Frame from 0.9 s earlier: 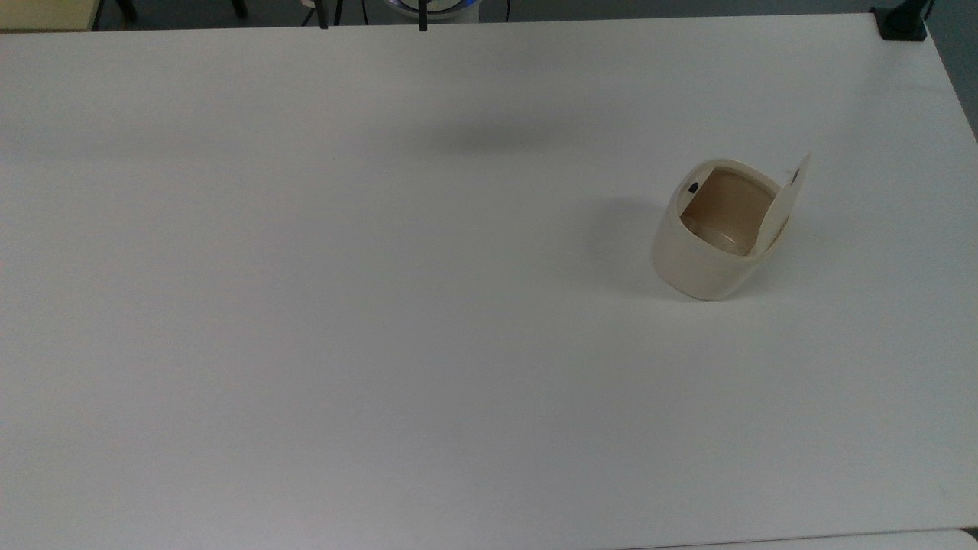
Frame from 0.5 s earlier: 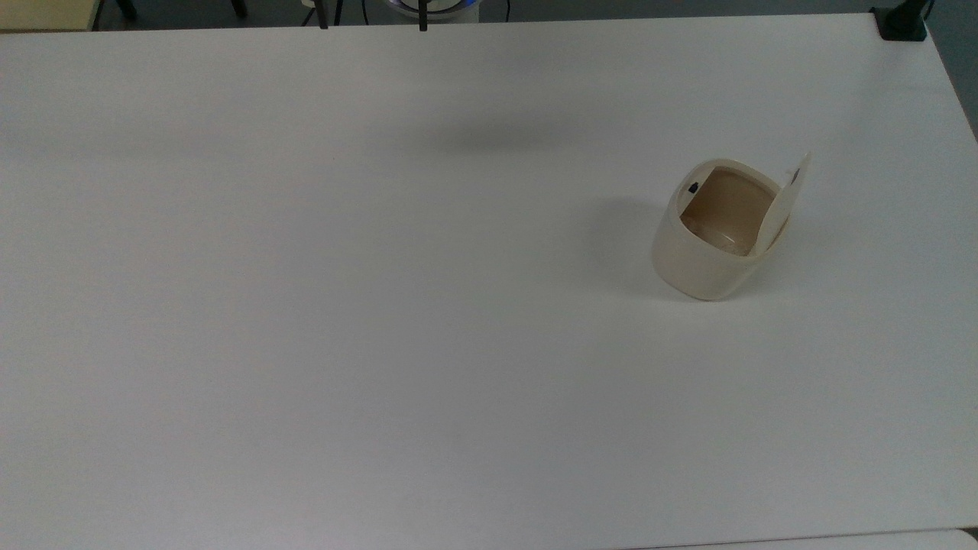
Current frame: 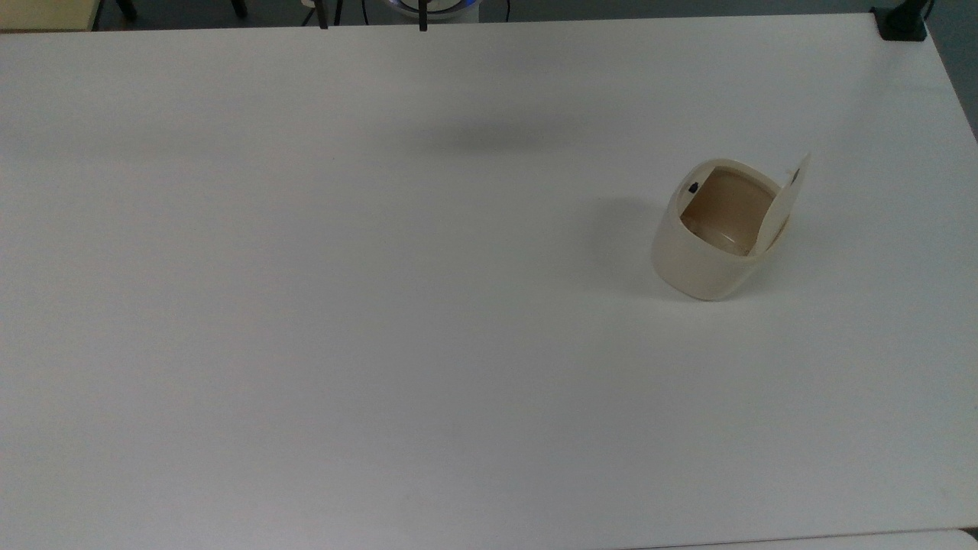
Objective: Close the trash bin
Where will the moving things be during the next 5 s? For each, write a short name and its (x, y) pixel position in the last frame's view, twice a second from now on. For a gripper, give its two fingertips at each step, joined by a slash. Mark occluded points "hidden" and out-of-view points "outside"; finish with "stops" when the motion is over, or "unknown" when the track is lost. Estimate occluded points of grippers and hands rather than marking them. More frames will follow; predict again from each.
beige trash bin lid: (781, 205) (781, 205) (781, 205) (781, 205) (781, 205) (781, 205) (781, 205) (776, 204) (761, 202) (741, 203) (732, 208)
gripper: (333, 24)/(421, 26) (366, 35)/(389, 35) (386, 41)/(387, 41) (466, 84)/(467, 84) (648, 128)/(648, 127) (774, 151)/(775, 150) (831, 177)/(832, 176) (824, 188)/(825, 188) (754, 191)/(754, 191) (720, 191)/(720, 191) (704, 193)/(704, 193)

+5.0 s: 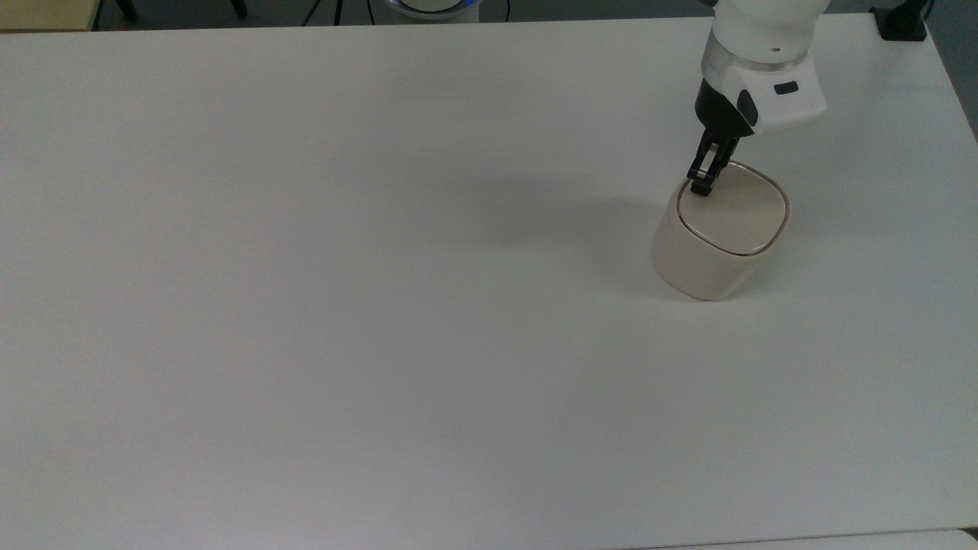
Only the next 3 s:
gripper: (704, 194)/(704, 193) (704, 195)/(704, 195) (651, 166)/(651, 166) (464, 78)/(465, 77) (400, 53)/(407, 52) (361, 50)/(420, 48) unknown

